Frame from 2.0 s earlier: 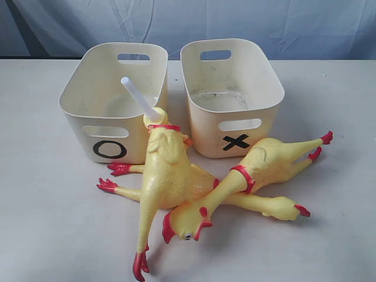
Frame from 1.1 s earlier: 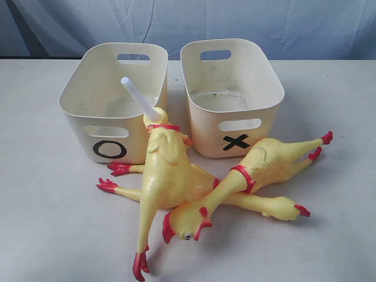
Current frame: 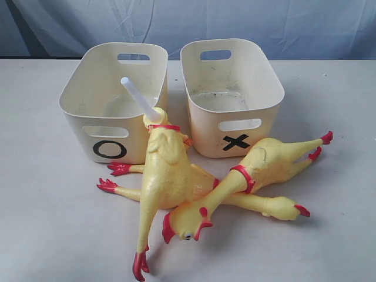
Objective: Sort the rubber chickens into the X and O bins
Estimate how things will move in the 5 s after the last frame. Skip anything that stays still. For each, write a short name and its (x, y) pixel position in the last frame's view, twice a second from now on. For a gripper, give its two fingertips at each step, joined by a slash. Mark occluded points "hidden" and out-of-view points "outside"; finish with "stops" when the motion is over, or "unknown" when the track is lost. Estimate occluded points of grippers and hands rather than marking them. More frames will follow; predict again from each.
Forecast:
headless rubber chicken body: (163, 179) (163, 179) (163, 179) (163, 179) (163, 179) (163, 181) (163, 183) (160, 177) (160, 119) (195, 10) (212, 34)
rubber chicken head with white tube: (159, 122) (159, 122) (159, 122) (159, 122) (159, 122) (157, 124) (153, 128) (147, 138) (140, 166) stops
robot's right gripper: outside outside (249, 84)/(249, 84) (185, 132)/(185, 132) (134, 138)/(179, 143) (140, 145)/(182, 148) (144, 152)/(182, 155) (150, 161)/(169, 163) (150, 76)/(170, 81) outside (241, 12)/(258, 15)

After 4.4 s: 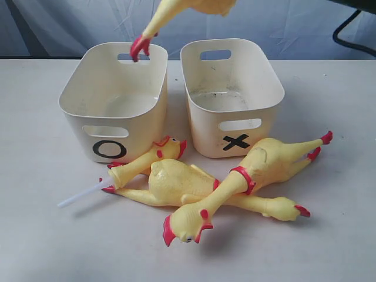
headless rubber chicken body: (191, 6) (209, 29) (227, 52) (237, 66) stops
robot's right gripper: outside (238, 12)/(255, 15) (235, 49)/(260, 52) (221, 76)/(249, 63) (154, 153)/(158, 109) (117, 176)/(105, 137) (91, 187)/(79, 152) (103, 216)/(90, 184) (92, 209)/(80, 177) (83, 207)/(75, 178) (92, 215)/(84, 188)

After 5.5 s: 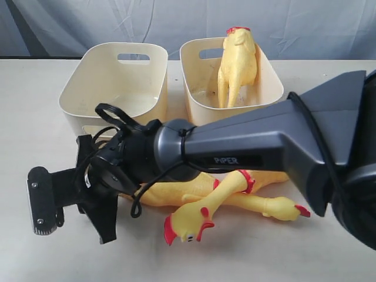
rubber chicken head with white tube: hidden (130, 152) (141, 107) (190, 40) (199, 54) (213, 71) (208, 74) stops
robot's right gripper: (86, 202)/(84, 190) (70, 166)/(70, 156) (46, 93)/(48, 80) outside outside outside (213, 77)/(225, 64) (221, 175)/(227, 147) (195, 215)/(187, 179) (197, 238)/(188, 203) (196, 237)/(191, 216)

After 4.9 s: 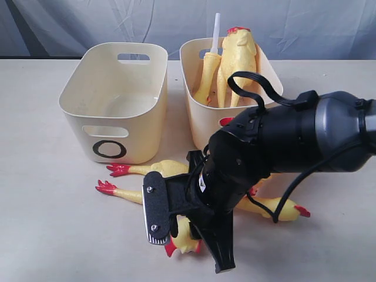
rubber chicken with big red comb: (241, 181) (241, 183) (231, 174) (221, 164) (197, 114) (191, 73) (187, 29) (145, 15) (125, 27) (112, 53) (118, 65)
robot's right gripper: (195, 237)/(190, 215) (200, 243)/(195, 224) (193, 236)/(190, 218) (178, 191)/(177, 172) (158, 117)/(164, 94) outside outside outside outside outside outside

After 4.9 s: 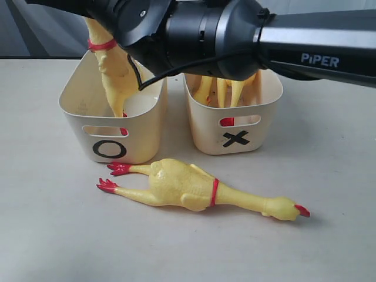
rubber chicken with big red comb: (115, 66) (130, 63) (131, 72) stops
long-necked rubber chicken: (199, 190) (199, 190) (199, 190) (199, 190) (199, 190) (199, 190) (199, 190) (200, 190) (199, 197) (189, 165) (168, 60)
cream bin marked O: (116, 102) (117, 96) stops
robot's right gripper: outside outside outside (147, 126)/(158, 94) (249, 207)/(249, 176) (254, 208)/(263, 183) (254, 219)/(262, 193) (255, 220)/(260, 203) (258, 218)/(261, 209) (257, 271)/(259, 260) (145, 7)/(154, 3)

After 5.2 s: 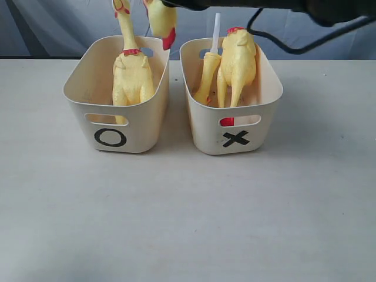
long-necked rubber chicken: (160, 18) (123, 25) (103, 39) (103, 51) (99, 59) stops
robot's right gripper: outside (116, 38)/(124, 38) (110, 94)/(116, 93) (110, 101)/(126, 98) (100, 77)/(119, 73) (142, 40)/(160, 29) (253, 39)/(253, 39) (375, 14)/outside (371, 46)/(371, 46) outside outside

